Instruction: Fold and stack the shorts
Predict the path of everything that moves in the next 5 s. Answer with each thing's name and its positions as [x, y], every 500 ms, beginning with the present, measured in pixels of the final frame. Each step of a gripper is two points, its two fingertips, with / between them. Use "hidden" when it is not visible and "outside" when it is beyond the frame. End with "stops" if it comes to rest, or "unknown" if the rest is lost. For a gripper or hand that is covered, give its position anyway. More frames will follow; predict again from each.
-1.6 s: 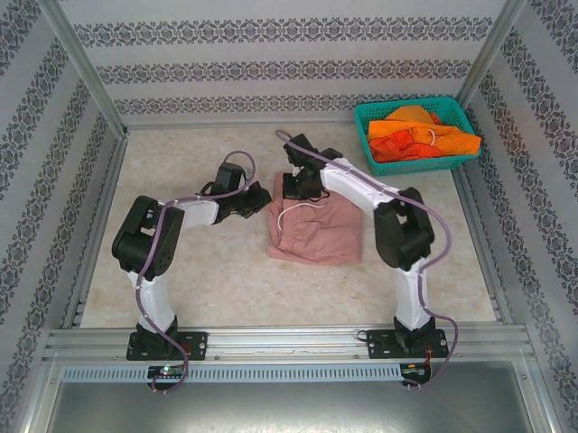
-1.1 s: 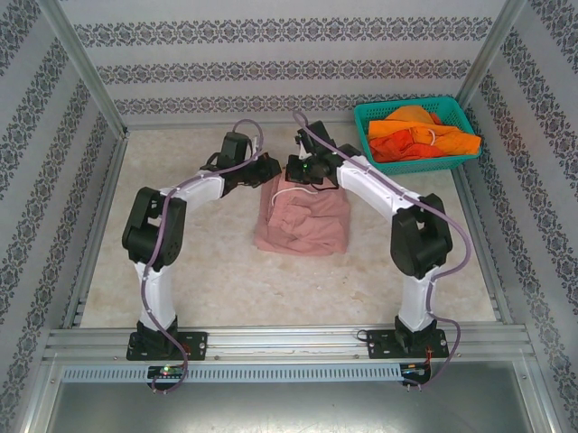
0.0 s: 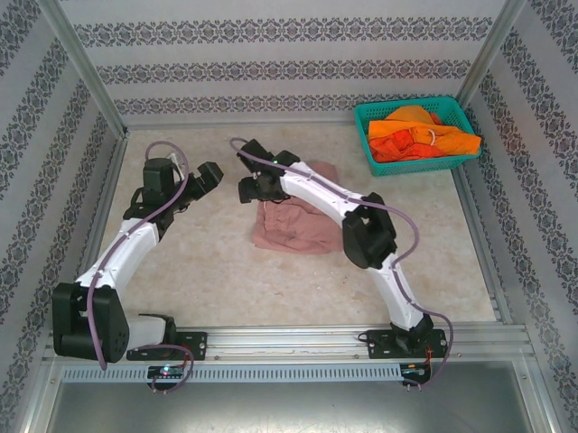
pink shorts: [302, 210] [334, 218] [366, 226] [416, 238] [443, 243] stops
bright orange shorts: [422, 131] [422, 131] [422, 131] [422, 131] [422, 131] [422, 131] [422, 131] [422, 130] [410, 116] [376, 104] [332, 97]
robot's left gripper: [196, 187]/[218, 171] [195, 193]/[216, 177] [195, 197]/[216, 181] [193, 200]/[215, 184] [191, 200]/[212, 184] [190, 199]/[211, 183] stops
robot's right gripper: [249, 195]/[272, 193] [287, 216]/[299, 214] [334, 227]/[345, 227] [378, 235]/[389, 236] [390, 227]/[409, 229] [384, 124]/[411, 131] [388, 121]/[412, 131] [402, 127]/[402, 127] [411, 79]/[411, 79] [432, 28]/[433, 29] [323, 41]/[329, 41]

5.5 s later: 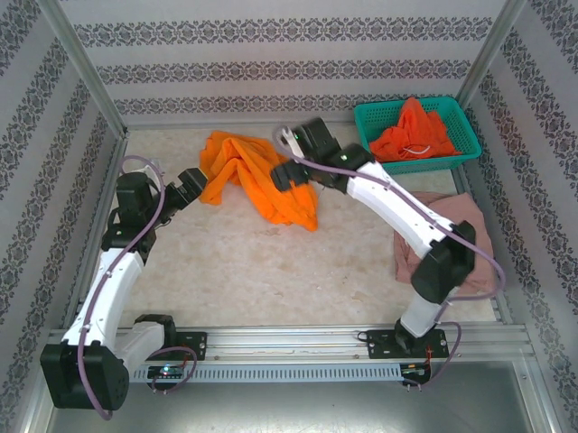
bright orange shorts: [258, 176] [258, 176] [257, 176] [257, 175] [256, 175] [257, 165] [242, 138] [224, 133] [220, 169] [248, 216] [256, 226]
robot's left gripper: [183, 191]/[203, 175] [189, 196]/[208, 180] [198, 187]/[212, 168] [208, 176]/[215, 159] [214, 166]/[216, 159] [206, 131]/[206, 131] [141, 23]/[141, 23] outside [102, 3]/[102, 3] [169, 99]/[191, 86] [172, 152]/[195, 136]
robot's right gripper: [280, 174]/[310, 160] [303, 226]/[330, 217] [312, 221]/[315, 219] [317, 209]/[318, 208] [317, 209]/[318, 209] [331, 191]/[332, 191] [346, 135]/[347, 134] [352, 126]/[353, 125] [343, 141]/[344, 141] [330, 152]/[356, 154] [317, 179]/[345, 182]

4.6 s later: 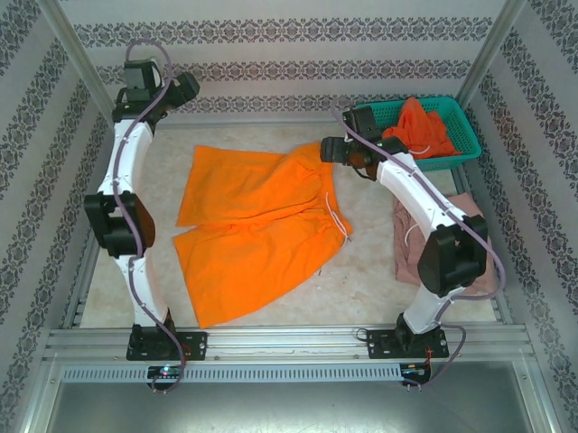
bright orange shorts: [256, 226] [256, 226] [256, 226] [258, 222] [259, 216] [259, 216] [259, 216] [259, 216] [259, 216] [259, 215] [259, 201]
robot's left gripper: [166, 97]/[190, 83] [183, 176]/[204, 159] [199, 189]/[217, 172] [196, 169]/[212, 152] [197, 149]/[212, 133] [167, 149]/[188, 132] [182, 274]/[199, 254] [187, 303]/[203, 286] [194, 321]/[206, 306] [203, 299]/[203, 299] [179, 239]/[179, 239]
robot's right gripper: [329, 150]/[356, 153] [310, 183]/[338, 186] [292, 160]/[316, 167] [304, 159]/[328, 169] [307, 156]/[331, 168] [296, 128]/[324, 134] [302, 188]/[330, 183] [313, 185]/[341, 182] [312, 185]/[341, 183] [313, 192]/[341, 188] [322, 233]/[338, 208]

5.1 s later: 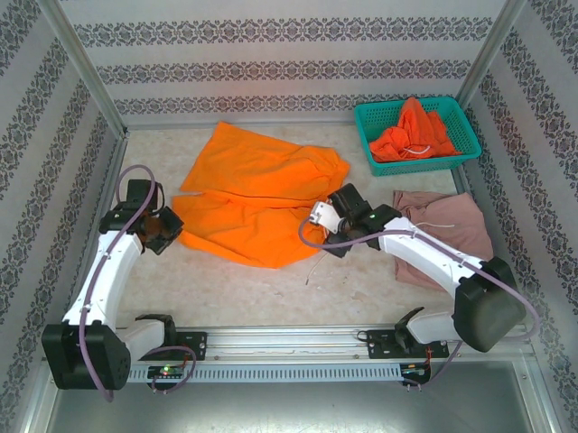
bright orange shorts: [259, 198] [258, 197] [257, 193] [236, 192] [233, 200] [231, 206] [232, 208] [234, 207] [246, 207] stops
robot's left gripper: [176, 232]/[176, 232] [178, 223]/[178, 223] [172, 224]/[172, 224] [122, 165]/[122, 165] [145, 140]/[145, 140] [163, 129]/[185, 110] [173, 180]/[196, 159] [184, 217]/[203, 196] [168, 213]/[187, 190] [279, 170]/[288, 166] [308, 207]/[309, 206]
robot's right gripper: [330, 242]/[343, 218] [329, 248]/[335, 228] [329, 235]/[329, 235] [317, 227]/[317, 226] [318, 228]/[318, 228] [331, 214]/[351, 211] [272, 209]/[296, 211] [284, 219]/[309, 224] [299, 197]/[324, 201] [336, 186]/[364, 190] [332, 203]/[352, 214]

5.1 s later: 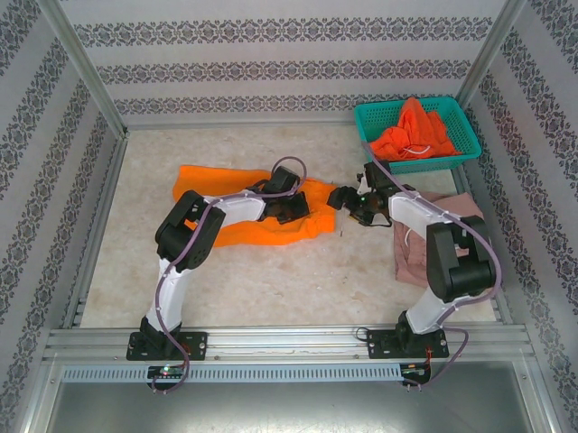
bright orange shorts: [245, 207] [244, 207] [244, 207] [245, 207] [298, 215] [328, 220] [311, 225] [308, 227] stops
robot's left gripper: [305, 211]/[305, 211] [304, 212]/[304, 212] [304, 212]/[304, 212] [277, 200]/[288, 194] [208, 191]/[232, 178] [208, 208]/[232, 195] [210, 212]/[233, 198] [217, 208]/[237, 192] [225, 215]/[242, 197] [245, 218]/[261, 205] [271, 224]/[286, 215]
robot's right gripper: [331, 204]/[349, 215] [325, 204]/[338, 216] [320, 204]/[330, 214] [328, 207]/[328, 208] [369, 197]/[370, 198] [381, 174]/[381, 174] [291, 192]/[310, 188] [277, 176]/[303, 187] [270, 218]/[293, 230] [293, 189]/[321, 196] [332, 205]/[362, 211]

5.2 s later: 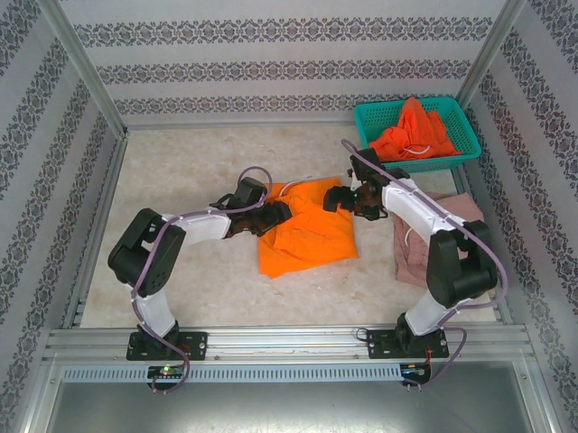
pink shorts: [443, 243] [443, 243] [443, 243] [443, 243] [443, 243] [443, 243] [443, 243] [448, 244] [455, 246] stops
bright orange shorts: [306, 227] [317, 226] [309, 221] [292, 229] [292, 230] [302, 229] [350, 226] [421, 224] [440, 225] [433, 235] [433, 235]
robot's left gripper: [275, 224]/[289, 216] [292, 223]/[292, 222] [292, 191]/[292, 191] [257, 231]/[259, 229] [255, 205]/[272, 196] [264, 229]/[282, 221] [258, 212]/[281, 202] [256, 213]/[280, 203] [255, 213]/[279, 204] [251, 209]/[276, 200] [248, 207]/[274, 199]
robot's right gripper: [330, 207]/[359, 213] [322, 217]/[348, 224] [336, 200]/[363, 209] [335, 211]/[361, 222] [319, 219]/[343, 229] [334, 225]/[335, 225] [387, 204]/[387, 204] [444, 194]/[444, 194] [475, 196]/[482, 194] [422, 146]/[461, 149] [382, 146]/[403, 148]

